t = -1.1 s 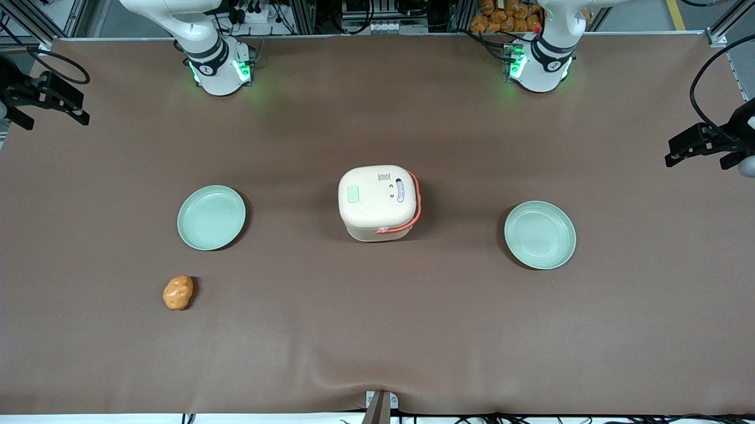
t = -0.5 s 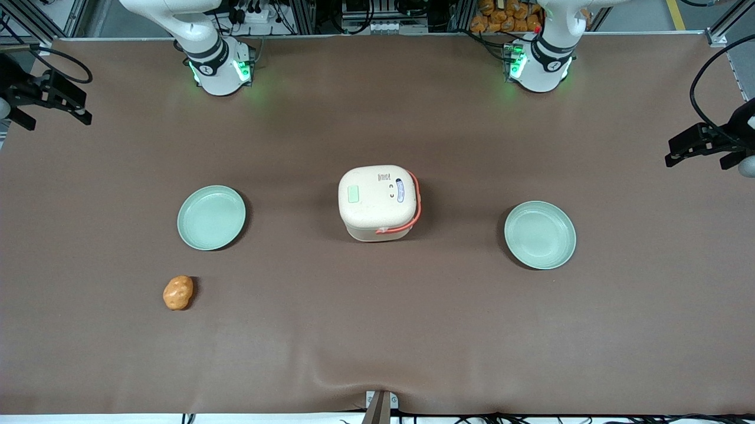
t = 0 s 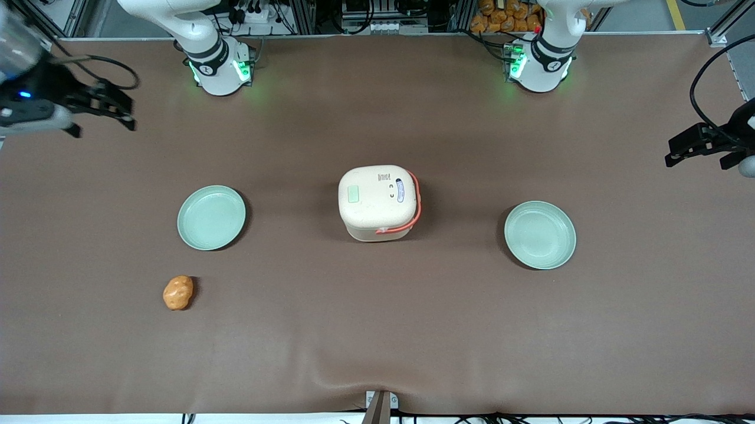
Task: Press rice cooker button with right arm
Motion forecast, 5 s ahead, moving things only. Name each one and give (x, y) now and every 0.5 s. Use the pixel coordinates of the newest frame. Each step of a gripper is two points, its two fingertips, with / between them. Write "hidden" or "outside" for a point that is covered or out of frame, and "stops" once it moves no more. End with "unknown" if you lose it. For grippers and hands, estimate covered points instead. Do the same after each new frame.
gripper: (82, 134)/(132, 127) (170, 145)/(215, 142) (269, 163)/(288, 163) (312, 178)/(316, 178) (334, 198)/(334, 198) (343, 199)/(344, 199) (347, 200)/(347, 200) (350, 200)/(350, 200) (351, 200)/(351, 200) (351, 201)/(351, 201) (330, 196)/(344, 196)

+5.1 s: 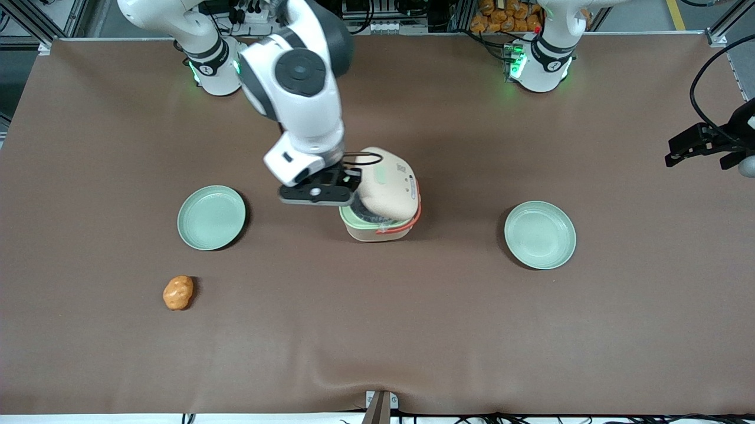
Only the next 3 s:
white rice cooker lid: (386, 184) (410, 178) stops
gripper: (321, 197)/(339, 198) (217, 196)/(262, 200) (113, 178)/(162, 183) (60, 161)/(110, 165) (47, 139)/(97, 141) (44, 135)/(94, 138) (42, 135)/(93, 136)

